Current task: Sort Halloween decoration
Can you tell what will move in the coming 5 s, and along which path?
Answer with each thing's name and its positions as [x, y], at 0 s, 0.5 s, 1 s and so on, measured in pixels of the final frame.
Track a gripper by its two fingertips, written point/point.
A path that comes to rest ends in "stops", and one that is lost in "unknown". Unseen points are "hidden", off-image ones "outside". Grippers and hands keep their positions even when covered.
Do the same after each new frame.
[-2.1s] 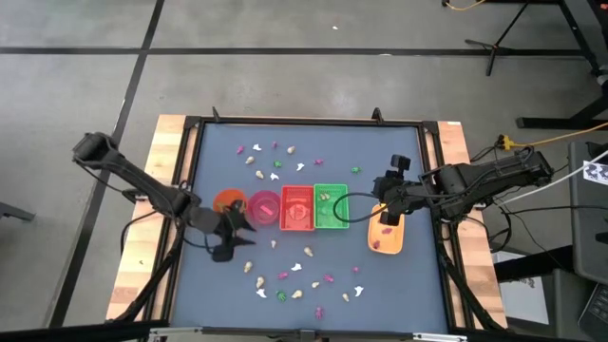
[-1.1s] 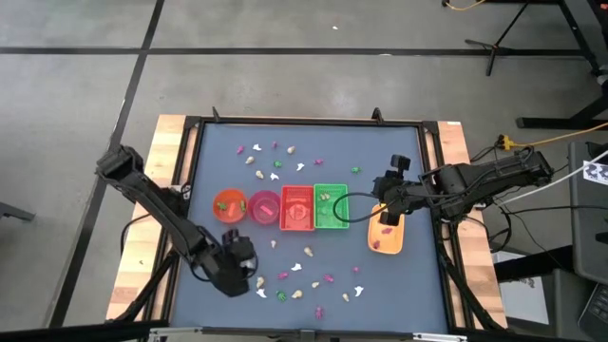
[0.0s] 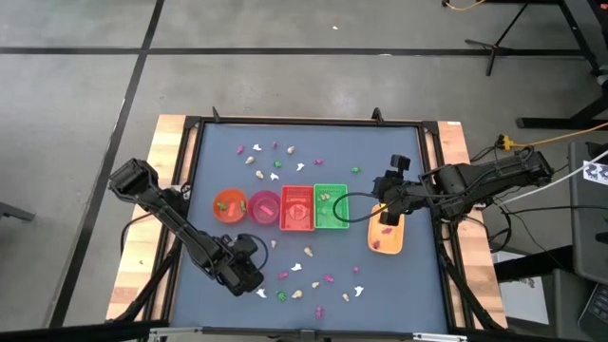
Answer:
robot's left gripper: [247, 260]/[253, 268] [247, 262]/[253, 269] [247, 262]/[253, 269] [249, 264]/[251, 267] [251, 265]/[253, 267] [271, 252]/[273, 255] [264, 212]/[265, 215] [265, 199]/[266, 202] [264, 195]/[266, 203] [265, 191]/[267, 199] [264, 182]/[266, 190]
robot's right gripper: [372, 192]/[374, 182] [372, 192]/[374, 182] [372, 192]/[374, 182] [372, 192]/[374, 182] [372, 192]/[374, 182] [372, 192]/[374, 182] [372, 192]/[374, 182] [372, 192]/[374, 182] [372, 188]/[374, 179] [373, 169]/[375, 160] [359, 161]/[360, 152]

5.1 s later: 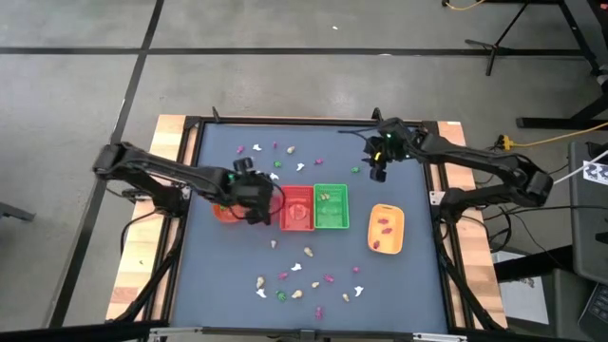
green toy spider: [356, 170] [356, 170] [356, 170] [356, 170] [356, 170] [354, 167] [351, 163] [331, 152] [310, 180] [302, 198] [298, 202]
robot's left gripper: [263, 182]/[265, 191] [270, 186]/[273, 194] [270, 187]/[273, 195] [270, 187]/[273, 195] [270, 187]/[273, 194] [270, 187]/[273, 194] [270, 186]/[274, 194] [280, 183]/[283, 191] [288, 189]/[288, 199] [290, 198]/[289, 208] [291, 199]/[290, 209]
robot's right gripper: [362, 160]/[363, 152] [360, 170]/[361, 163] [356, 171]/[357, 164] [356, 173]/[357, 166] [356, 172]/[357, 165] [356, 170]/[356, 168] [351, 164]/[352, 162] [332, 154]/[332, 152] [311, 183]/[310, 181] [304, 203]/[305, 201] [300, 204]/[300, 203]

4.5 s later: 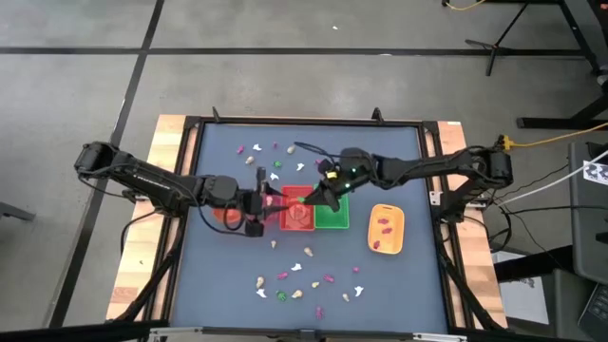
green toy spider: [301, 199] [297, 202] [295, 203] [294, 206] [293, 211] [290, 211] [288, 218] stops
robot's left gripper: [290, 199]/[289, 209] [291, 199]/[290, 209] [291, 203]/[289, 213] [291, 206]/[289, 216] [291, 206]/[289, 216] [291, 206]/[289, 216] [292, 214]/[289, 224] [291, 217]/[288, 227] [291, 217]/[288, 226] stops
robot's right gripper: [304, 203]/[304, 202] [300, 205]/[300, 204] [297, 205]/[297, 204] [297, 211]/[297, 210] [296, 213]/[296, 212] [293, 215]/[293, 214] [290, 222]/[291, 220] stops

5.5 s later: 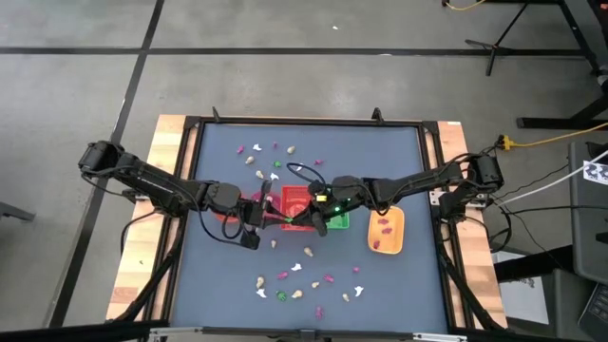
green toy spider: [289, 219] [289, 219] hidden hidden hidden hidden hidden hidden hidden [236, 216] [236, 216]
robot's left gripper: [289, 221]/[289, 222] [290, 221]/[289, 222] [285, 211]/[285, 212] [257, 214]/[257, 215] [244, 215]/[244, 216] [240, 205]/[241, 206] [235, 206]/[236, 208] [236, 203]/[240, 212] [257, 208]/[260, 217] [266, 243]/[268, 249] [265, 265]/[271, 273]

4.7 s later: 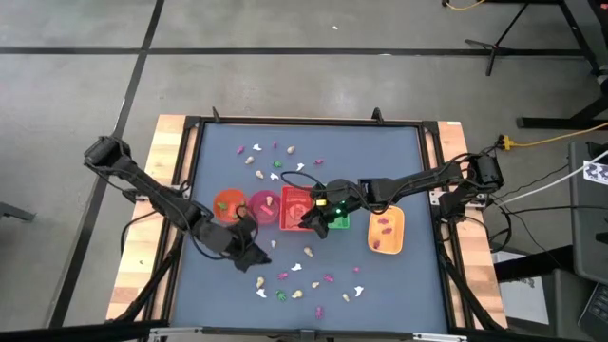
robot's left gripper: [268, 258]/[270, 263] [264, 272]/[271, 281] [254, 279]/[262, 286] [256, 277]/[263, 284] [256, 278]/[264, 285] [257, 278]/[264, 284] [258, 278]/[261, 281] [258, 278]/[261, 281] [265, 270]/[268, 273] [267, 259]/[269, 261] [261, 225]/[263, 227]

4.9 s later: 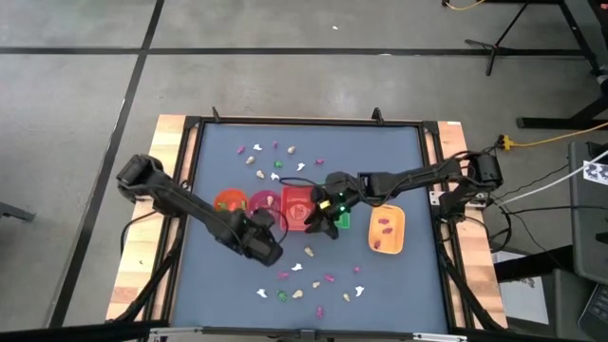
robot's left gripper: [263, 234]/[264, 236] [264, 203]/[265, 206] [262, 197]/[266, 204] [267, 194]/[271, 202] [288, 190]/[289, 196] [294, 170]/[295, 177] [294, 166]/[296, 173] stops
robot's right gripper: [305, 232]/[305, 224] [305, 228]/[305, 220] [305, 227]/[305, 220] [304, 208]/[304, 200] [308, 162]/[310, 154] [317, 145]/[322, 137] [319, 159]/[321, 151] [319, 165]/[321, 157] [319, 166]/[320, 158] stops

